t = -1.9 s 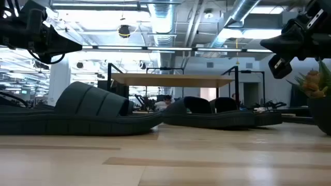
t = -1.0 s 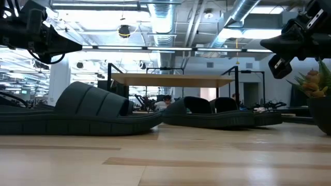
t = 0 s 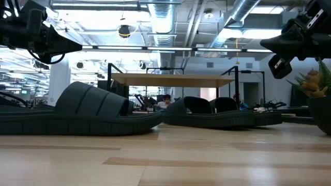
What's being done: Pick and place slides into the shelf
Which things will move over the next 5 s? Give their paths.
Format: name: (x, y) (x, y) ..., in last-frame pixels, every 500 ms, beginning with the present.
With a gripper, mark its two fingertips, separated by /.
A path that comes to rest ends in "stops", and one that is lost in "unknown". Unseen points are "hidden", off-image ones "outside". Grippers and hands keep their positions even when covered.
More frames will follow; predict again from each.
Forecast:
robot's left gripper: (82, 49)/(82, 49) (82, 49)/(82, 49) (82, 49)/(82, 49) (82, 49)/(82, 49) (83, 45)/(83, 45) (81, 41)/(81, 41) (82, 37)/(82, 37) (83, 42)/(83, 42) (83, 47)/(83, 43) (82, 46)/(80, 34) (72, 38)/(68, 23)
robot's right gripper: (261, 43)/(261, 43) (261, 43)/(261, 43) (261, 43)/(261, 43) (261, 43)/(261, 43) (252, 53)/(252, 53) (252, 46)/(252, 46) (269, 9)/(269, 9) (265, 13)/(265, 13) (262, 18)/(262, 18) (259, 25)/(259, 25) (258, 27)/(258, 27)

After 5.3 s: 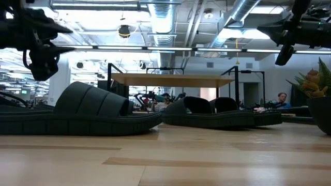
robot's left gripper: (74, 51)/(72, 37) (72, 79)/(71, 68) (72, 75)/(70, 64) (55, 51)/(50, 46) (47, 76)/(41, 74) (52, 77)/(55, 72) (43, 99)/(53, 93) (34, 93)/(46, 88) (36, 106)/(49, 100) (40, 107)/(52, 101) (42, 118)/(54, 114)
robot's right gripper: (257, 28)/(257, 28) (257, 28)/(257, 28) (256, 30)/(256, 30) (255, 35)/(255, 35) stops

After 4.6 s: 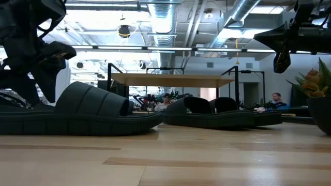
black slide sandal: (99, 113) (101, 111) (102, 109) (103, 106) (113, 94) (126, 58) (127, 37) (129, 17) (132, 4) (136, 5) (141, 4)
black slide sandal: (78, 113) (75, 113) (72, 113) (69, 113) stops
robot's left gripper: (39, 108)/(51, 103) (41, 122)/(53, 118) (44, 125)/(45, 125) (50, 120)/(51, 120) (64, 100)/(65, 100) (82, 76)/(82, 76) (103, 50)/(103, 50) (116, 32)/(116, 32) (116, 16)/(116, 16) (128, 20)/(128, 19) (135, 15)/(135, 15)
robot's right gripper: (253, 37)/(253, 37) (253, 37)/(253, 37) (253, 40)/(253, 40) (252, 43)/(252, 43) (252, 44)/(252, 44) (252, 44)/(252, 44) (252, 44)/(252, 44) (252, 44)/(252, 44) (253, 42)/(253, 42) (254, 45)/(254, 45) (261, 51)/(261, 51)

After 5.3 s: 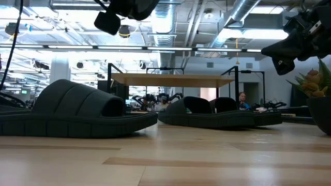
black slide sandal: (145, 4) hidden hidden hidden (145, 30) (146, 33) (146, 42) (146, 54) (141, 59) (140, 59) (135, 62)
robot's left gripper: (135, 16)/(135, 16) outside outside (111, 23)/(111, 23) (110, 33)/(110, 33) (115, 35)/(115, 35) (131, 44)/(131, 44) (120, 50)/(121, 50) (114, 53)/(114, 53) (117, 54)/(117, 54) (115, 56)/(115, 56)
robot's right gripper: (262, 51)/(262, 51) (262, 53)/(262, 53) (260, 54)/(260, 55) (264, 65)/(264, 65) stops

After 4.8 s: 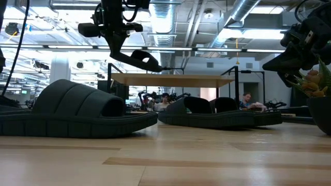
robot's left gripper: (115, 56)/(115, 56) (111, 57)/(111, 57) (110, 57)/(110, 57) (110, 56)/(111, 56) (110, 57)/(115, 56) (113, 57)/(121, 56) (119, 56)/(126, 53) (131, 45)/(139, 41) (141, 4)/(148, 2) outside outside
robot's right gripper: (264, 68)/(264, 68) (264, 68)/(264, 68) (264, 68)/(264, 68) (264, 68)/(264, 68) (264, 68)/(264, 68) (264, 68)/(264, 68) (264, 68)/(264, 68) (264, 67)/(264, 67) (262, 63)/(262, 63) (242, 35)/(242, 35) (224, 34)/(224, 34)

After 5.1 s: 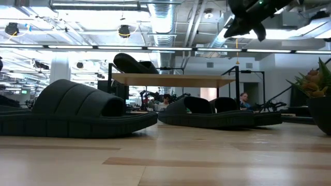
robot's left gripper: outside (110, 41)/(110, 41) (109, 54)/(109, 54) (114, 61)/(114, 61) (127, 55)/(127, 55) (158, 27)/(158, 27) (159, 29)/(159, 29) (152, 53)/(152, 53) (147, 62)/(147, 62) (146, 69)/(146, 69) (149, 73)/(149, 73)
robot's right gripper: (223, 37)/(223, 37) (221, 43)/(221, 43) (221, 43)/(221, 43) (222, 44)/(222, 44) (222, 44)/(222, 44) (222, 44)/(222, 44) (222, 46)/(222, 46) stops

